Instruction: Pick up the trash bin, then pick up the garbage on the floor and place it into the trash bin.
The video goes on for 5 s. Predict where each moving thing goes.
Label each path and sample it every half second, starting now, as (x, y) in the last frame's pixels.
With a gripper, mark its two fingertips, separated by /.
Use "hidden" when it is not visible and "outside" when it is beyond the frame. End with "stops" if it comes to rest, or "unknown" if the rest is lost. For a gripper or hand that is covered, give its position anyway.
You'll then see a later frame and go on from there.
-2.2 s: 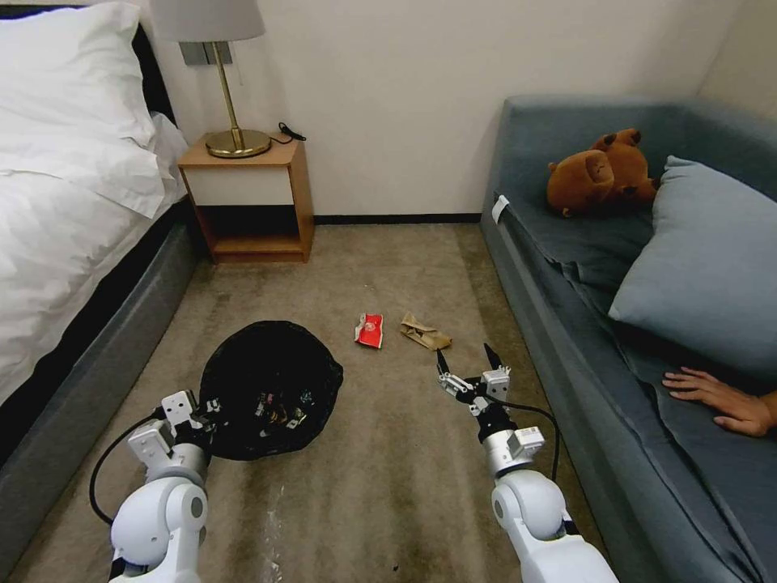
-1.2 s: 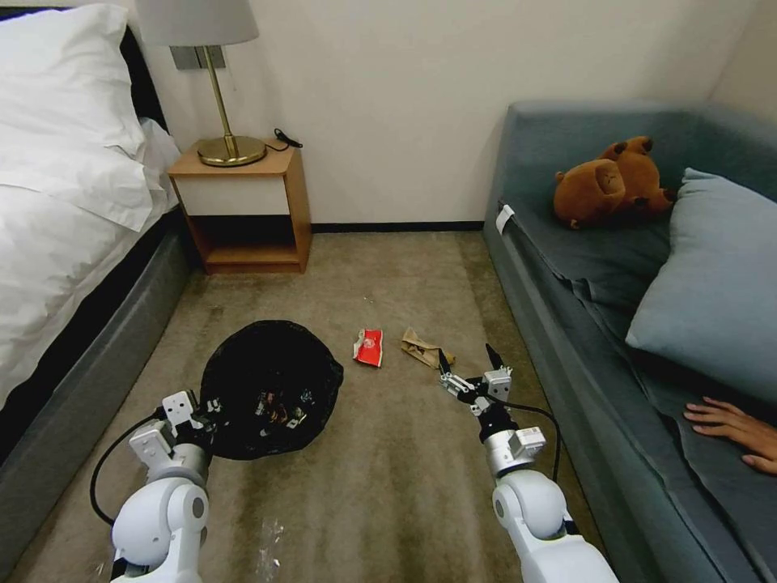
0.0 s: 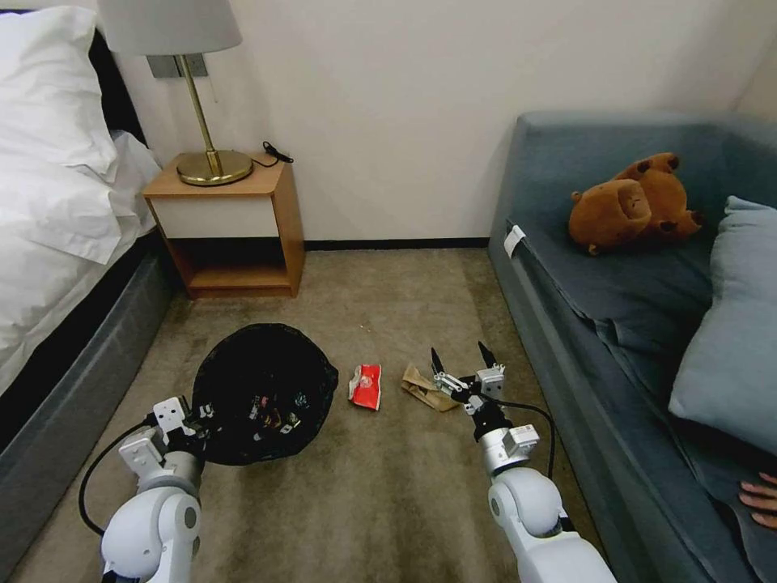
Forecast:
crumpled brown paper bag: (429, 390) (432, 413) (438, 437) (441, 458) (442, 460) (442, 460) (442, 460) (442, 459) (444, 455) (446, 450) (446, 428)
red and white wrapper: (365, 386) (365, 409) (366, 432) (366, 454) stops
robot's right gripper: (479, 346)/(433, 352) (480, 345)/(435, 352) (479, 345)/(434, 352) (482, 347)/(436, 357) (472, 347)/(429, 367) (439, 378)/(413, 414) (435, 416)/(418, 455) (455, 439)/(441, 476) (460, 445)/(446, 478) (456, 456)/(450, 469) (456, 456)/(456, 456)

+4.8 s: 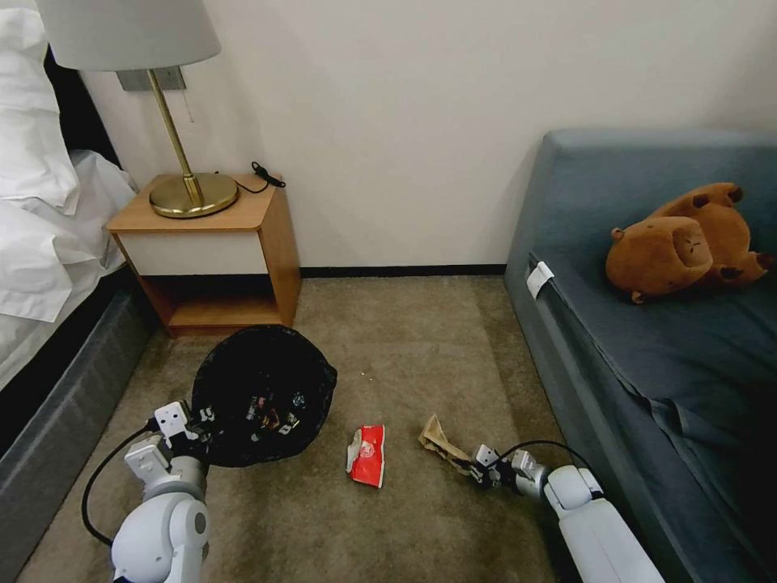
trash bin with black liner: (263, 396) (263, 396) (264, 397) (267, 397) (273, 396) (282, 395) (280, 395) (279, 396) (278, 396) (267, 395) (262, 392)
crumpled brown paper bag: (447, 447) (444, 398) (410, 334) (341, 295) (282, 324) (278, 345) (273, 367) (268, 389) (263, 411) (253, 408) (249, 407)
robot's left gripper: (206, 401)/(207, 401) (204, 401)/(205, 401) (206, 402)/(206, 402) (209, 402)/(210, 402) (216, 402)/(217, 402) (225, 400)/(226, 399) (223, 400)/(224, 399) (224, 399)/(225, 399) (223, 400)/(224, 400) (210, 400)/(211, 400) (204, 398)/(205, 398)
robot's right gripper: (456, 461)/(456, 461) (456, 436)/(456, 436) (419, 338)/(419, 338) (352, 315)/(352, 315) (293, 343)/(293, 344) (287, 365)/(287, 366) (296, 374)/(288, 384) (312, 363)/(284, 395) (329, 314)/(290, 348) (388, 281)/(349, 305) (396, 344)/(369, 375)

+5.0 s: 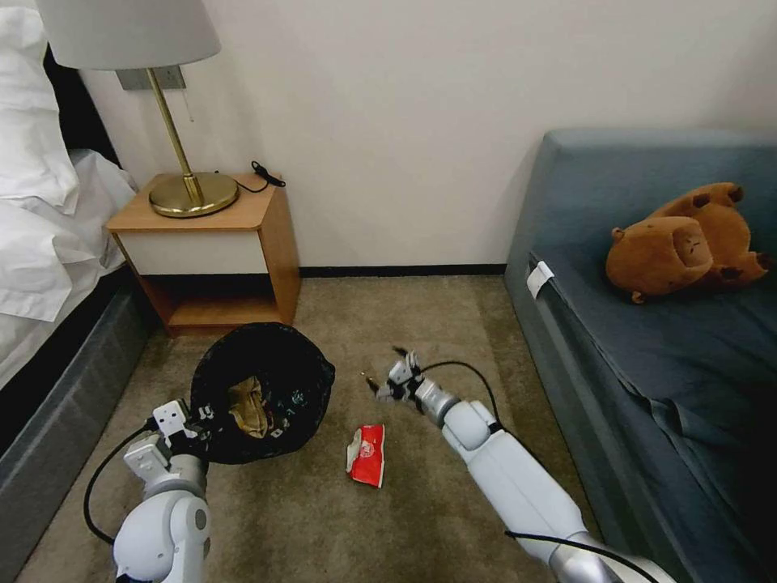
red and white wrapper: (367, 455) (367, 455) (367, 455) (367, 455) (367, 451) (365, 447) (370, 425) (387, 351) (361, 292) (320, 271) (281, 302)
robot's left gripper: (204, 398)/(205, 398) (205, 403)/(206, 402) (209, 403)/(210, 402) (208, 400)/(209, 400) (209, 401)/(210, 401) (212, 403)/(213, 403) (213, 402)/(214, 401) (213, 403)/(214, 402) (212, 403)/(212, 403) (215, 404)/(216, 404) (219, 404)/(220, 403)
robot's right gripper: (396, 344)/(369, 375) (372, 389)/(349, 423) (370, 418)/(346, 450) (376, 444)/(350, 472) (366, 444)/(354, 457) (361, 445)/(361, 445) (366, 433)/(365, 433) (386, 353)/(386, 353) (380, 268)/(380, 268) (318, 260)/(318, 260) (279, 301)/(278, 301)

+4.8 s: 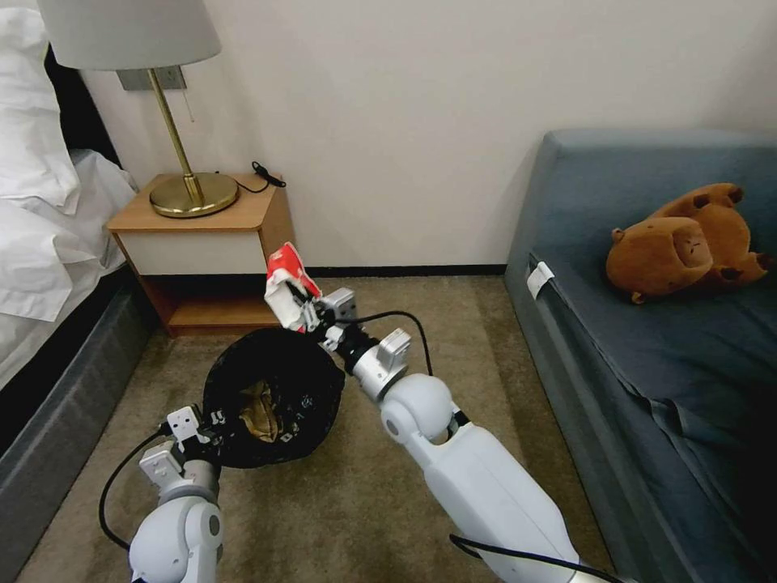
red and white wrapper: (291, 287) (270, 323) (264, 354) (258, 376) (262, 388) (274, 392) (291, 391) (281, 407) (279, 420) (279, 425) (278, 426)
robot's right gripper: (287, 289)/(287, 289) (265, 322)/(265, 322) (262, 355)/(262, 355) (266, 355)/(253, 364) (291, 345)/(253, 370) (309, 349)/(269, 385) (311, 329)/(291, 377) (287, 333)/(279, 386) (275, 337)/(286, 388) (249, 329)/(279, 373) (257, 278)/(245, 336)

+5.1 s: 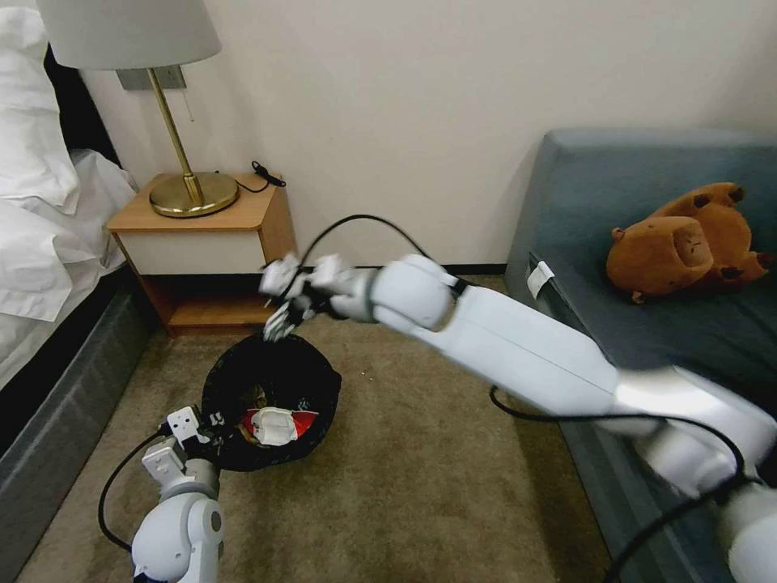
trash bin with black liner: (271, 402) (266, 407) (267, 401) (230, 368) (220, 362) (218, 361) (215, 361) (215, 364) (216, 367) stops
crumpled brown paper bag: (254, 415) (248, 420) (251, 414) (231, 388) hidden hidden hidden hidden hidden hidden hidden
red and white wrapper: (278, 426) (272, 431) (276, 425) (246, 386) (236, 376) (230, 374) (225, 372) (222, 372) stops
robot's left gripper: (214, 407)/(215, 406) (210, 412)/(211, 411) (210, 406)/(211, 405) (180, 390)/(181, 389) (171, 392)/(172, 391) (180, 387)/(180, 386) (173, 386)/(174, 385) (168, 393)/(177, 380) (142, 399)/(175, 365) (151, 374)/(206, 360) (177, 367)/(229, 363)
robot's right gripper: (272, 262)/(251, 316) (446, 195)/(395, 212) (507, 258)/(456, 262) (513, 311)/(463, 321) (505, 332)/(455, 345) (508, 357)/(457, 371) (502, 368)/(451, 386) (500, 366)/(449, 384) (498, 344)/(447, 362) (508, 304)/(456, 314) (497, 321)/(449, 327)

